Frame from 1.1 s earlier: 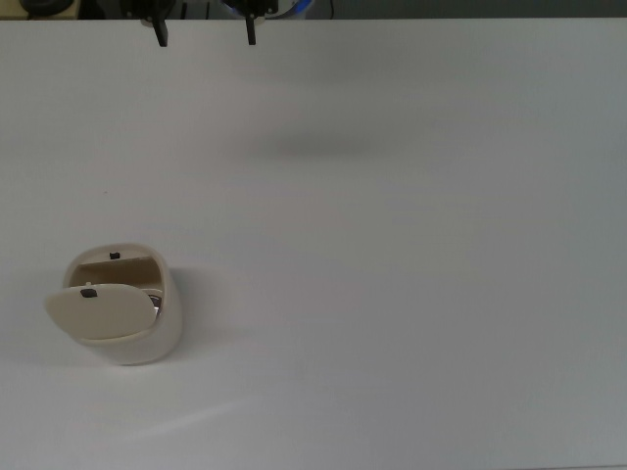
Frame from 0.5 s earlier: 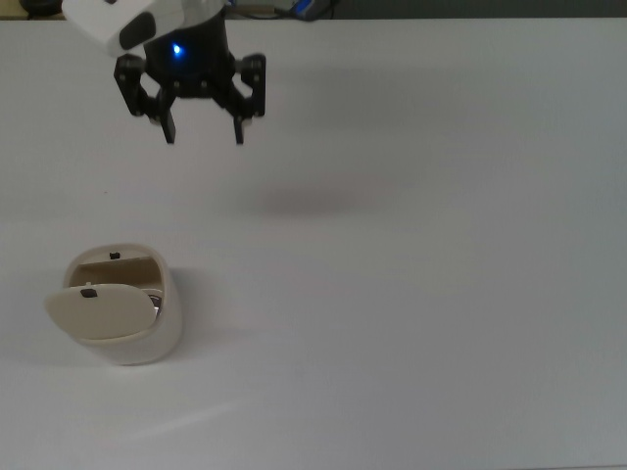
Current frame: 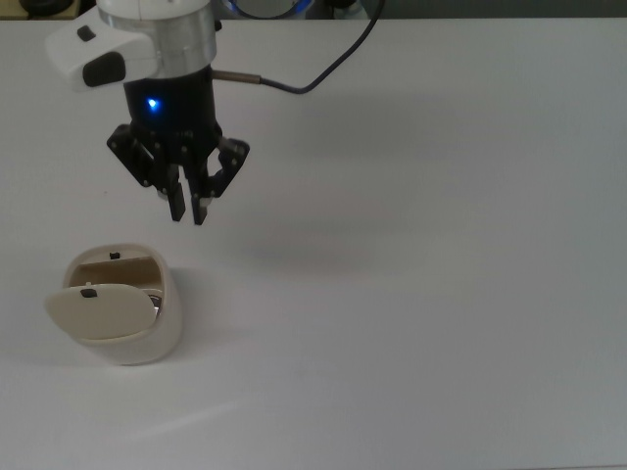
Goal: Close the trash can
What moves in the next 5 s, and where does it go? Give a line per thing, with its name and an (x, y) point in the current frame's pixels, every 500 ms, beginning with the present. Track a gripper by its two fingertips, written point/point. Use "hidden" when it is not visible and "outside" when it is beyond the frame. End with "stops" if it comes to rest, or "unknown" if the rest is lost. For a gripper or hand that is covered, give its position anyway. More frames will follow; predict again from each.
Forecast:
beige trash can lid: (101, 311) (101, 311) (101, 312) (101, 312) (101, 312) (101, 312) (101, 311) (106, 293) (112, 292) stops
gripper: (179, 218)/(199, 221) (123, 259)/(132, 261) (74, 287)/(83, 289) (32, 281)/(40, 283) (36, 289)/(45, 291) (61, 314)/(69, 316) (75, 317)/(80, 319) (68, 255)/(69, 255) (103, 253)/(103, 253) (129, 265)/(129, 265) (128, 266)/(129, 266)

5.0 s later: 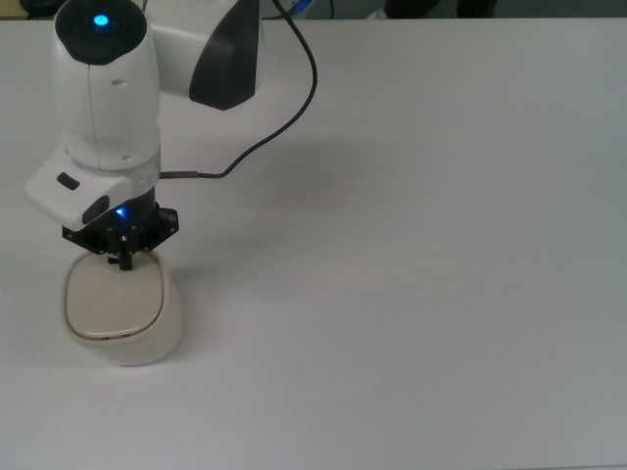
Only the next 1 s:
gripper: (128, 266)/(129, 266) (121, 215)/(124, 215) (124, 110)/(169, 107)

